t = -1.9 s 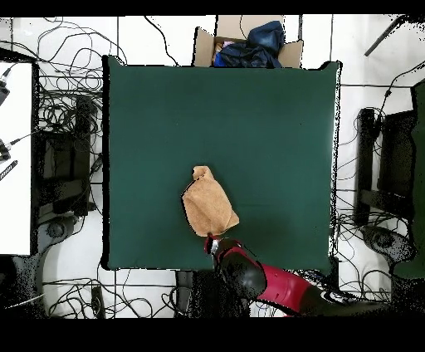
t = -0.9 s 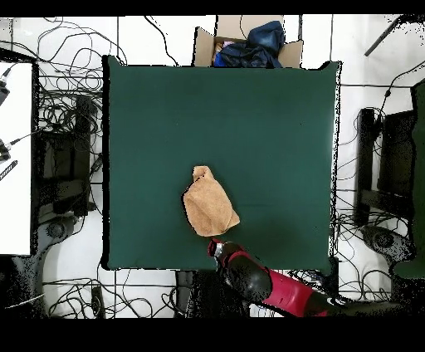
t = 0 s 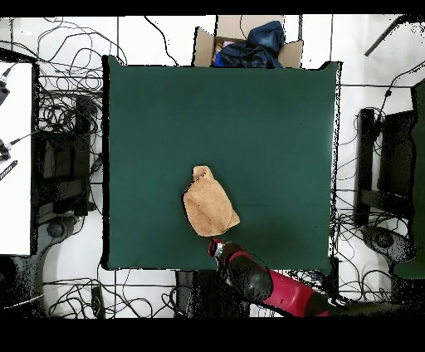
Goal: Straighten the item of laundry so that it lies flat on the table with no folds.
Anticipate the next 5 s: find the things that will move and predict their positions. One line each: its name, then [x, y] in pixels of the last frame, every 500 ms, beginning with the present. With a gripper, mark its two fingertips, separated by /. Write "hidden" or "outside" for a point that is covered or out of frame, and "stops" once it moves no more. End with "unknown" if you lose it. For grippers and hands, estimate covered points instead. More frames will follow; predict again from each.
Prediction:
gripper: [212, 238]/[222, 240] [217, 239]/[217, 239] [218, 238]/[218, 238] [219, 236]/[219, 236] [219, 231]/[219, 231] [220, 230]/[220, 230] [219, 229]/[219, 229] [218, 230]/[218, 230] [217, 231]/[217, 231] [211, 231]/[214, 232] [206, 232]/[216, 235]

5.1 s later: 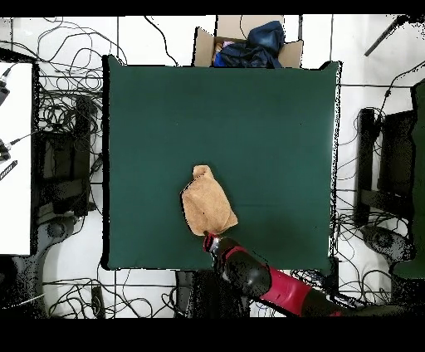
gripper: [206, 232]/[215, 235] [204, 230]/[214, 233] [204, 227]/[213, 231] [203, 227]/[212, 230] [204, 225]/[213, 228] [206, 216]/[215, 219] [211, 215]/[221, 218] [215, 213]/[225, 217] [218, 215]/[228, 220] [215, 219]/[223, 225] [217, 219]/[224, 225]

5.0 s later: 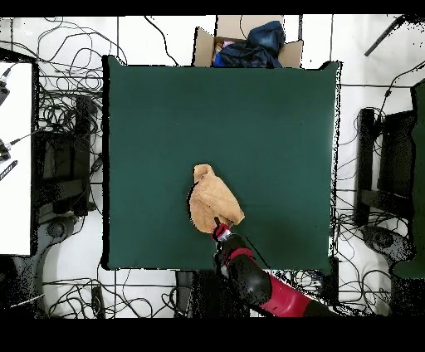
gripper: [217, 219]/[224, 225] [217, 219]/[224, 225] [219, 217]/[226, 223] [216, 215]/[224, 221] [216, 214]/[224, 220] [217, 212]/[225, 218] [220, 207]/[228, 214] [217, 203]/[224, 211] [211, 201]/[218, 209] [205, 197]/[213, 205] [210, 193]/[217, 201]

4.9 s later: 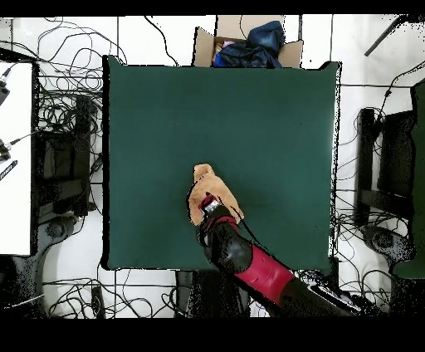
gripper: [209, 194]/[217, 202] [202, 194]/[210, 201] [187, 214]/[196, 221] [200, 240]/[212, 245] [228, 231]/[240, 235] [236, 232]/[247, 237] [229, 236]/[240, 239] [230, 229]/[241, 232] [232, 217]/[242, 218] [226, 209]/[236, 209] [227, 201]/[237, 200]

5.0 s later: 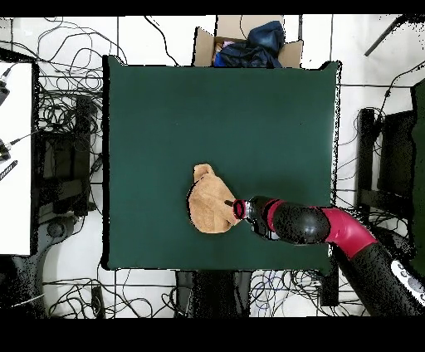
gripper: [227, 201]/[237, 200] [228, 199]/[238, 197] [225, 199]/[235, 196] [224, 202]/[235, 200] [227, 209]/[238, 207] [227, 217]/[238, 215] [222, 224]/[232, 221] [225, 225]/[235, 222] [227, 225]/[238, 223] [225, 226]/[235, 224] [229, 221]/[239, 218]

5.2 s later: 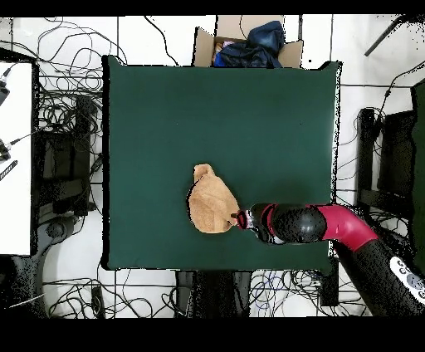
gripper: [233, 214]/[244, 211] [240, 210]/[250, 207] [238, 209]/[248, 207] [230, 210]/[240, 208] [225, 211]/[234, 209] [224, 211]/[233, 210] [225, 211]/[234, 210] [228, 212]/[237, 210] [228, 212]/[238, 210] [225, 213]/[235, 211] [223, 214]/[233, 211]

